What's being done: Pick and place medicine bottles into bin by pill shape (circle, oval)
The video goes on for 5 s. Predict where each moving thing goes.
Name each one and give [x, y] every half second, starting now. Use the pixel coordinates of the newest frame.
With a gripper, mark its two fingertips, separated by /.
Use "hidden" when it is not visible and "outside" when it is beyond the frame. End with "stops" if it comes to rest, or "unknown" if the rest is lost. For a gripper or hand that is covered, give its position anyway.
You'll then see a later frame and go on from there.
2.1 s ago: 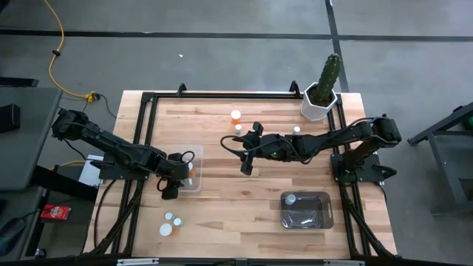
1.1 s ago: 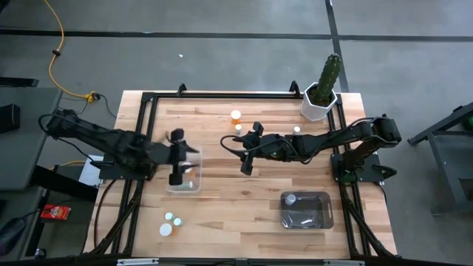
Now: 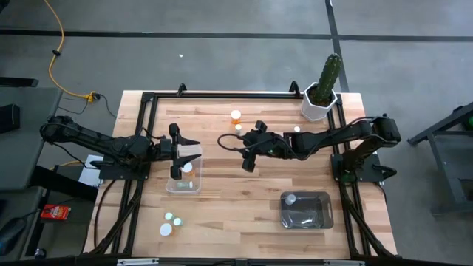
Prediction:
robot's right gripper: [234, 148]/[238, 139] [234, 145]/[238, 136] [236, 130]/[243, 124] [235, 127]/[242, 122] [234, 128]/[241, 124] [234, 128]/[241, 123] [234, 129]/[240, 124] [234, 129]/[240, 124] [237, 127]/[243, 121] [245, 140]/[249, 132] [255, 143]/[258, 134]

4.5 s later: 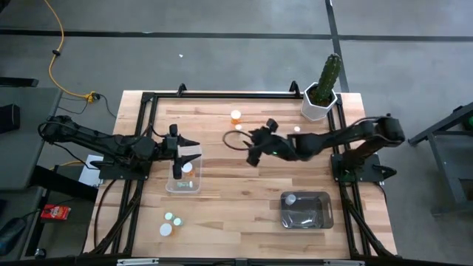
robot's left gripper: [200, 145]/[201, 154] [200, 144]/[201, 154] [199, 150]/[200, 160] [179, 169]/[179, 178] [179, 172]/[178, 181] [180, 169]/[179, 178] [181, 167]/[180, 176] [179, 174]/[179, 184] [181, 178]/[180, 188] [183, 181]/[182, 190] [185, 182]/[184, 189]
robot's right gripper: [245, 140]/[249, 132] [255, 143]/[258, 134] stops

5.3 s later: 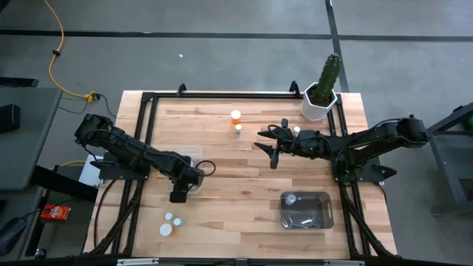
green pill bottle with white cap: hidden hidden hidden hidden [206, 157] [214, 156] [216, 156] [217, 156] [218, 156] [227, 155] [233, 152]
robot's left gripper: [185, 183]/[184, 187] [187, 183]/[186, 187] [183, 172]/[182, 176] [195, 160]/[195, 164] [206, 153]/[206, 158] [211, 153]/[211, 158] [215, 153]/[215, 157] [215, 153]/[215, 158] [215, 152]/[215, 158] [207, 143]/[208, 155] [203, 145]/[203, 157]
robot's right gripper: [254, 142]/[257, 134] [254, 142]/[257, 134] [254, 142]/[257, 134] [253, 145]/[255, 136] [224, 156]/[225, 146] [219, 159]/[220, 149] [219, 161]/[220, 151] [219, 159]/[219, 152] [219, 158]/[219, 153] [232, 157]/[233, 153] [236, 155]/[236, 150]

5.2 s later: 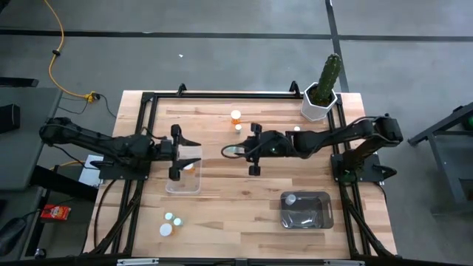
green pill bottle with white cap: [232, 150] [240, 147] [258, 144] [273, 169] [296, 195] hidden hidden hidden hidden [298, 198] [298, 198]
robot's right gripper: [235, 153]/[235, 148] [245, 150]/[245, 145] [263, 147]/[264, 142] [273, 173]/[273, 168] [302, 204]/[304, 200] [301, 202]/[303, 199] [301, 202]/[304, 198] [297, 200]/[300, 195] [298, 200]/[302, 193] [289, 171]/[294, 164] [258, 152]/[260, 144]

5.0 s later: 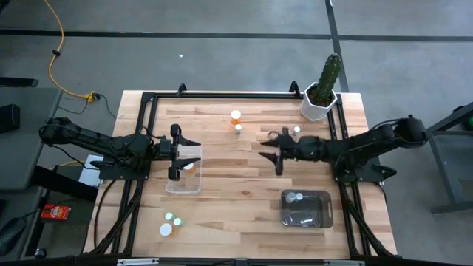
small clear bottle with white cap: [296, 131] [296, 131] [296, 131] hidden hidden hidden hidden [247, 137] [236, 145] [224, 153] [220, 157]
robot's left gripper: [201, 146]/[201, 158] [201, 144]/[201, 156] [201, 143]/[201, 156] [201, 143]/[201, 156] [201, 143]/[201, 156] [201, 143]/[201, 156] [201, 144]/[201, 156] [203, 139]/[205, 150] [214, 152]/[213, 163] [220, 153]/[220, 164] [220, 155]/[220, 163]
robot's right gripper: [258, 152]/[260, 144] [255, 149]/[256, 140] [258, 136]/[262, 128] [288, 123]/[296, 121] [291, 127]/[299, 126] [292, 129]/[298, 128] [269, 123]/[273, 122] [238, 142]/[240, 138] [218, 155]/[220, 151] [217, 159]/[218, 155] [217, 160]/[218, 155]

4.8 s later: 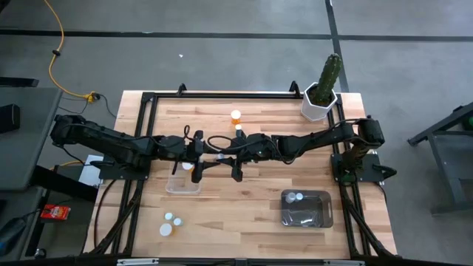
small clear bottle with white cap: [220, 157] [220, 157] [220, 155] [215, 152] [201, 147] [187, 143] [190, 155] [191, 170] [189, 177] stops
robot's left gripper: [220, 154]/[220, 163] [220, 156]/[220, 162] [220, 156]/[220, 161] [214, 150]/[215, 155] [192, 140]/[193, 145] [192, 143]/[192, 149] [194, 152]/[193, 157] [185, 176]/[184, 181] stops
robot's right gripper: [217, 160]/[218, 155] [217, 159]/[218, 155] [217, 159]/[219, 152] [223, 153]/[226, 141] [238, 141]/[244, 130] [256, 142]/[258, 130] stops

